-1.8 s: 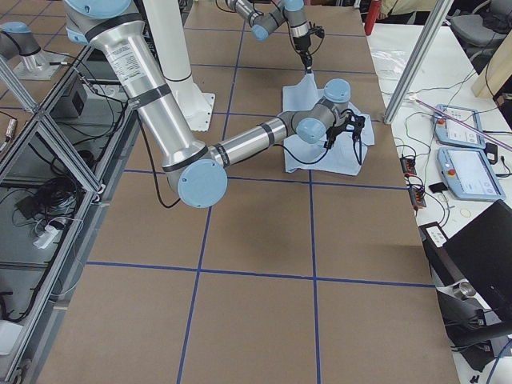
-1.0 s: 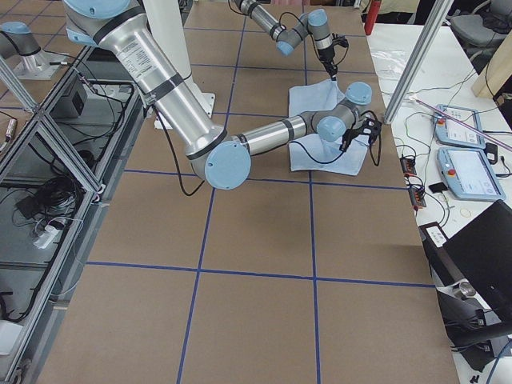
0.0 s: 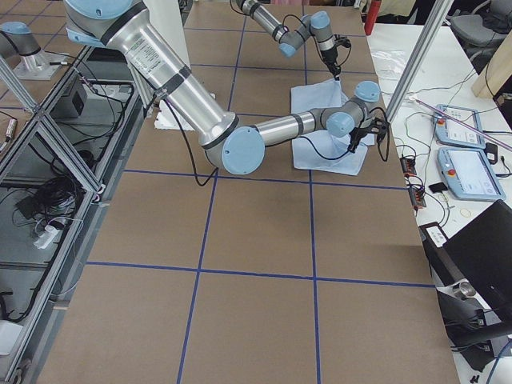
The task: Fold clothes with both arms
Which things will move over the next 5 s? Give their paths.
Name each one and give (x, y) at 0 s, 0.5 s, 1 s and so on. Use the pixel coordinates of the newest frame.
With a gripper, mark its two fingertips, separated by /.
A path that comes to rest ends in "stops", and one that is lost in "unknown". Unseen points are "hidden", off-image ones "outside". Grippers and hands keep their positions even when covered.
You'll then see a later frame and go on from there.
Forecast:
light blue shirt: (330, 129) (330, 130) (330, 130) (330, 130) (330, 130) (323, 133) (304, 140) (285, 147) (272, 148) (259, 149) (252, 149)
robot's left gripper: (337, 82)/(337, 82) (334, 78)/(339, 82) (334, 74)/(341, 80) (334, 73)/(341, 79) (334, 73)/(341, 78) (333, 73)/(340, 78) (332, 71)/(339, 76) (329, 69)/(336, 73) (327, 68)/(334, 73) (318, 76)/(323, 80) (296, 91)/(302, 96)
robot's right gripper: (352, 152)/(352, 152) (352, 149)/(350, 156) (339, 147)/(335, 163) (310, 154)/(306, 171) (301, 159)/(298, 173) (300, 166)/(300, 167) (277, 169)/(277, 169) (223, 150)/(223, 150) (190, 131)/(190, 131) (211, 116)/(209, 131) (246, 107)/(244, 126)

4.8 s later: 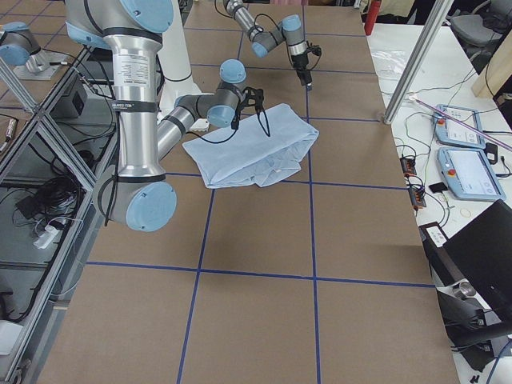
light blue shirt: (252, 149) (252, 149) (252, 149) (252, 149) (252, 149) (253, 148) (266, 139) (285, 129) (295, 125) stops
robot's left gripper: (306, 85)/(311, 90) (288, 98)/(293, 103) (284, 102)/(288, 108) (282, 104)/(286, 110) (280, 106)/(284, 111) (282, 108)/(282, 109) (295, 98)/(295, 99) (323, 91)/(323, 91) (342, 94)/(342, 94) (346, 93)/(347, 94) (343, 86)/(349, 89)
robot's right gripper: (235, 109)/(233, 128) (252, 107)/(249, 126) (255, 108)/(252, 127) (257, 108)/(254, 128) (258, 108)/(255, 128) (259, 109)/(255, 128) (260, 108)/(257, 128) (264, 109)/(260, 129) (267, 111)/(263, 130) (269, 111)/(265, 131) (270, 116)/(266, 135)

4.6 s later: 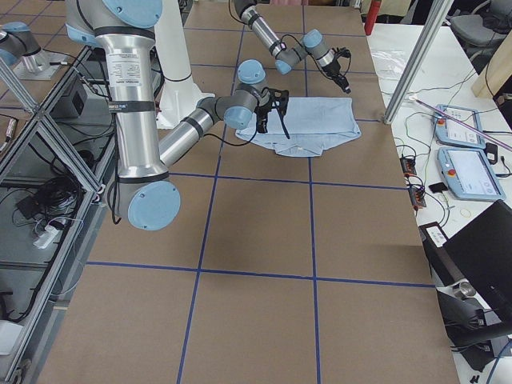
robot's left gripper: (346, 92)/(348, 94) (340, 83)/(346, 87) (321, 68)/(324, 73) (314, 63)/(316, 68) (314, 64)/(315, 69) (313, 64)/(315, 69) (313, 64)/(315, 69) (313, 66)/(315, 70) (313, 66)/(315, 71) (301, 74)/(303, 78) (268, 86)/(272, 91)
robot's right gripper: (269, 112)/(265, 131) (270, 117)/(267, 135) (266, 115)/(265, 131) (258, 120)/(261, 131) (252, 125)/(255, 135) (250, 128)/(254, 138) (251, 131)/(256, 140) (255, 144)/(260, 154) (255, 143)/(260, 154) (258, 125)/(263, 137) (257, 117)/(260, 130)

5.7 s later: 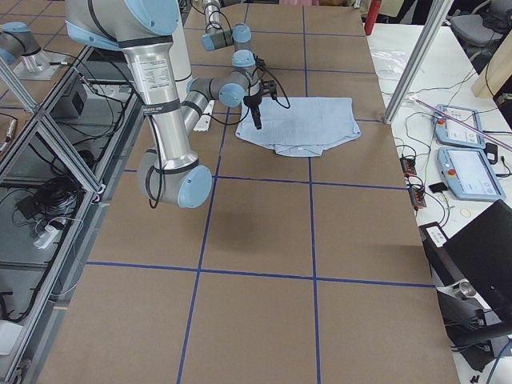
robot's right gripper: (256, 114)/(259, 129) (256, 114)/(259, 128) (256, 115)/(259, 129) (256, 115)/(259, 129) (256, 115)/(259, 129) (249, 114)/(246, 128) (248, 119)/(238, 131) (249, 128)/(236, 138) (245, 126)/(233, 136) (245, 127)/(233, 136) (243, 131)/(236, 136)

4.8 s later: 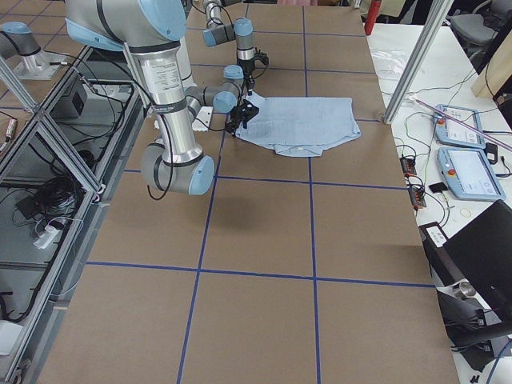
light blue shirt: (299, 124) (299, 124) (299, 124) (296, 122) (283, 119) (275, 118) (275, 118) (275, 119) (278, 119) (282, 118) (285, 118)
robot's left gripper: (250, 96)/(250, 96) (250, 96)/(250, 96) (251, 95)/(251, 95) (249, 92)/(250, 92) (237, 82)/(237, 82) (221, 73)/(222, 73) (224, 74)/(224, 74) (252, 70)/(252, 70) (280, 78)/(281, 78) (293, 81)/(293, 81) (301, 88)/(301, 88)
robot's right gripper: (244, 129)/(234, 137) (242, 132)/(239, 134) (243, 128)/(243, 128) (243, 123)/(243, 123) (231, 113)/(231, 113) (215, 101)/(215, 101) (226, 101)/(226, 101) (248, 103)/(248, 104) (272, 105)/(272, 106) (294, 111)/(294, 111) (305, 114)/(305, 114)

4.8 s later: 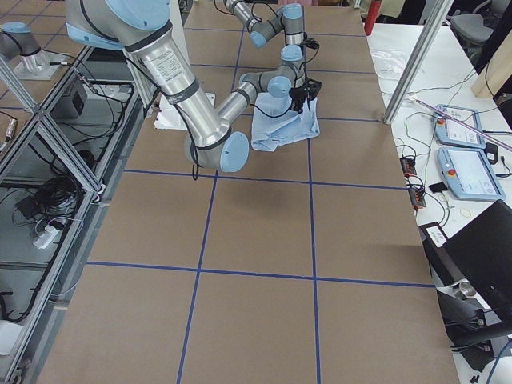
robot's left gripper: (298, 85)/(298, 85) (303, 89)/(303, 89) (306, 91)/(306, 91) (308, 90)/(308, 90) (309, 90)/(309, 90) (308, 88)/(311, 90) (315, 73)/(323, 77) (325, 44)/(328, 50) (320, 13)/(319, 21) (312, 8)/(309, 16) (307, 5)/(306, 12)
robot's right gripper: (301, 114)/(301, 114) (310, 115)/(310, 115) (312, 118)/(312, 118) (311, 120)/(311, 120) (311, 120)/(311, 120) (314, 116)/(310, 122) (325, 118)/(319, 131) (342, 152)/(345, 168) (342, 192)/(350, 212) (330, 216)/(338, 238) (325, 222)/(328, 247)

